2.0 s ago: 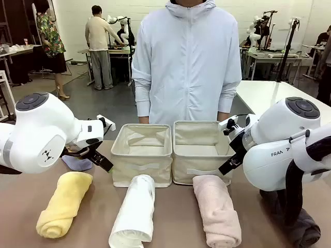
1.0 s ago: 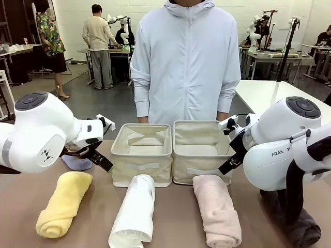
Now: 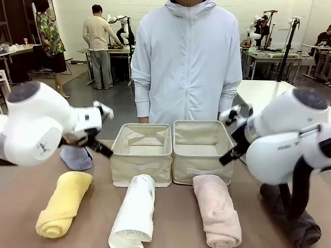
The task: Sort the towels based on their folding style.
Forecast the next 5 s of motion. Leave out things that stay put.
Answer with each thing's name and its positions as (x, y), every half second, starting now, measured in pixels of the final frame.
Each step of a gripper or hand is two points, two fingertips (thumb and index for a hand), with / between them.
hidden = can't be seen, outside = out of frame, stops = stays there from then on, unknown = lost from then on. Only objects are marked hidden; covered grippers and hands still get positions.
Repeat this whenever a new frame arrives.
yellow rolled towel: (64, 205) (64, 205) (64, 205) (64, 205) (64, 205) (64, 205) (64, 205) (64, 205) (64, 205) (76, 183) (106, 128)
hand on the left: (149, 139)/(145, 148) (150, 140)/(146, 148) (150, 140)/(146, 148) (150, 140)/(146, 148) (150, 140)/(146, 148) (151, 137)/(147, 145) (151, 133)/(148, 142) (140, 142)/(128, 150) (94, 187)/(57, 196) (90, 180)/(59, 189) (111, 122)/(88, 139)
robot's left gripper: (111, 158)/(94, 147) (90, 99)/(69, 88) (82, 95)/(64, 83) (81, 93)/(62, 81) (62, 78)/(59, 74) (21, 90)/(22, 88) (4, 82)/(3, 82) (1, 83)/outside stops
robot's right gripper: (239, 153)/(221, 164) (283, 100)/(258, 113) (294, 88)/(268, 104) (295, 87)/(269, 103) (300, 95)/(291, 103) outside outside outside stops

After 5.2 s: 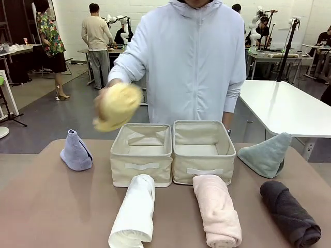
yellow rolled towel: (118, 106) (202, 111) (199, 140) (199, 144) stops
hand on the left: (119, 98)/(99, 119) (199, 102)/(206, 106) (194, 133)/(204, 141) (194, 116)/(200, 119) (160, 127)/(159, 133) (148, 138)/(144, 146) (148, 138)/(145, 146) (152, 136)/(149, 144) (158, 133)/(156, 142) (161, 130)/(158, 138) (157, 133)/(154, 141)
hand on the right: (220, 139)/(222, 148) (225, 146)/(227, 154) (229, 146)/(231, 154) (222, 143)/(224, 151) (216, 134)/(218, 143) (215, 132)/(217, 142) (215, 133)/(217, 142) (218, 137)/(220, 146) (222, 144)/(224, 152) (222, 146)/(224, 154) (220, 143)/(222, 151)
robot's left gripper: (2, 83)/(1, 83) (50, 90)/(33, 94) (65, 131)/(40, 129) (79, 136)/(52, 137) (90, 131)/(65, 134) (90, 135)/(65, 139) (91, 144)/(67, 147) (88, 144)/(73, 146) (86, 145)/(73, 146) (79, 146)/(75, 147) (74, 145)/(71, 145)

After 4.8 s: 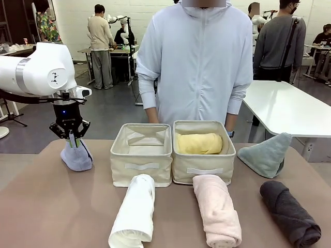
blue triangular folded towel: (76, 153) (64, 150) (42, 147) (31, 146) (30, 145) (59, 134) (28, 132) (3, 159) (4, 158) (51, 118) (120, 98)
pink rolled towel: (217, 211) (217, 211) (217, 211) (217, 211) (217, 211) (217, 211) (217, 211) (218, 212) (217, 127) (205, 128) (199, 150)
hand on the left: (160, 131)/(158, 139) (151, 136)/(149, 145) (148, 139)/(144, 147) (150, 137)/(147, 146) (153, 135)/(151, 143) (181, 116)/(182, 123) (223, 181)/(210, 204) (227, 209)/(212, 236) (216, 114)/(223, 127) (212, 115)/(222, 122) (206, 140)/(214, 149)
hand on the right: (222, 146)/(224, 154) (217, 137)/(219, 146) (215, 133)/(217, 142) (216, 134)/(218, 144) (218, 138)/(220, 147) (220, 141)/(222, 149) (221, 138)/(223, 146) (221, 133)/(223, 142) (222, 139)/(224, 148) stops
robot's left gripper: (77, 146)/(73, 146) (66, 141)/(62, 142) (29, 140)/(25, 139) (12, 132)/(7, 131) (15, 135)/(11, 134) (38, 118)/(36, 116) outside outside outside (13, 75)/(15, 71) (107, 72)/(109, 70)

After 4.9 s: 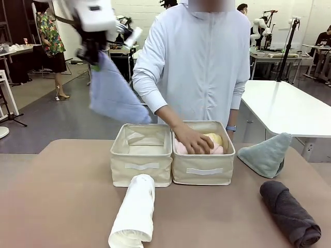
blue triangular folded towel: (116, 95) (138, 109) (140, 109) (140, 129) (139, 144) (138, 153) (137, 154) (135, 154) stops
hand on the left: (206, 139)/(214, 147) (206, 146)/(215, 153) (206, 133)/(214, 139) (166, 130)/(165, 139) (150, 135)/(148, 143) (148, 138)/(145, 146) (149, 138)/(146, 146) (148, 138)/(145, 146) (155, 137)/(152, 146) (159, 138)/(156, 146) (158, 137)/(156, 145)
hand on the right: (223, 142)/(226, 150) (223, 141)/(225, 149) (222, 141)/(224, 149) (217, 134)/(219, 143) (214, 131)/(216, 140) (214, 131)/(216, 140) (217, 135)/(219, 144) (215, 133)/(218, 142) (220, 141)/(222, 149) (222, 141)/(226, 148) (228, 113)/(227, 121)
robot's left gripper: (94, 68)/(96, 66) (124, 85)/(125, 82) (125, 87)/(127, 85) (128, 107)/(130, 105) (126, 126)/(128, 124) (123, 139)/(125, 138) (118, 146)/(125, 140) (116, 144)/(125, 135) (114, 144)/(126, 132) (100, 124)/(113, 111) (29, 126)/(48, 109)

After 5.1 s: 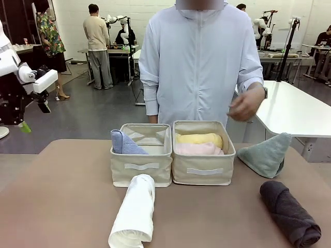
dark gray rolled towel: (290, 214) (290, 214) (289, 213) (260, 190) (232, 167) (203, 145) (203, 152) (203, 159) (203, 164) stops
hand on the left: (158, 137)/(156, 145) (158, 132)/(155, 140) (158, 131)/(155, 139) (158, 132)/(155, 140) (159, 132)/(156, 141) (159, 133)/(156, 142) (155, 134)/(152, 142) (152, 135)/(148, 143) (147, 136)/(144, 144) (143, 138)/(140, 146) (144, 139)/(141, 148)
hand on the right: (229, 106)/(228, 115) (267, 208)/(307, 215) (273, 214)/(314, 224) (245, 188)/(276, 200) (218, 162)/(238, 177) (190, 135)/(201, 153) (194, 121)/(199, 135) (198, 107)/(197, 116) (203, 103)/(199, 110) (211, 132)/(213, 141) (213, 130)/(215, 139)
robot's left gripper: (29, 131)/(47, 113) (30, 123)/(48, 105) (28, 114)/(46, 96) outside/(12, 76) outside/(14, 91) stops
robot's right gripper: outside outside outside outside outside outside (325, 86)/(310, 92) (318, 121)/(299, 129) (308, 126)/(292, 132) (303, 131)/(288, 136) (291, 142)/(278, 145)

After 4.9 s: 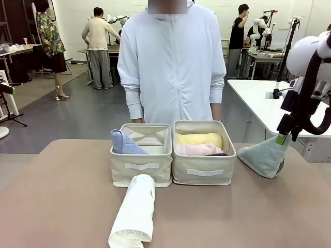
green triangular folded towel: (266, 156) (266, 156) (267, 156) (272, 154) (295, 145) (294, 136) (286, 129) (289, 130) (308, 144) (327, 159) (325, 160)
white rolled towel: (134, 213) (134, 213) (134, 213) (134, 213) (134, 213) (144, 193) (156, 167) (169, 148) (184, 139) (199, 130) (200, 136)
hand on the left: (144, 139)/(141, 148) (145, 139)/(142, 147) (147, 138)/(144, 146) (153, 140)/(148, 148) (169, 159)/(157, 168) (169, 155)/(155, 166) (166, 145)/(150, 160) (170, 137)/(158, 153) (188, 132)/(186, 146) (205, 128)/(213, 140) (208, 137)/(216, 147)
hand on the right: (213, 130)/(215, 139) (213, 130)/(215, 140) (215, 133)/(217, 142) (218, 137)/(220, 146) (219, 140)/(222, 149) (220, 141)/(222, 150) stops
robot's right gripper: (292, 140)/(279, 144) (284, 148)/(274, 150) (282, 149)/(279, 149) (283, 149)/(281, 149) (309, 134)/(307, 135) outside outside (304, 103)/(302, 104) outside outside outside

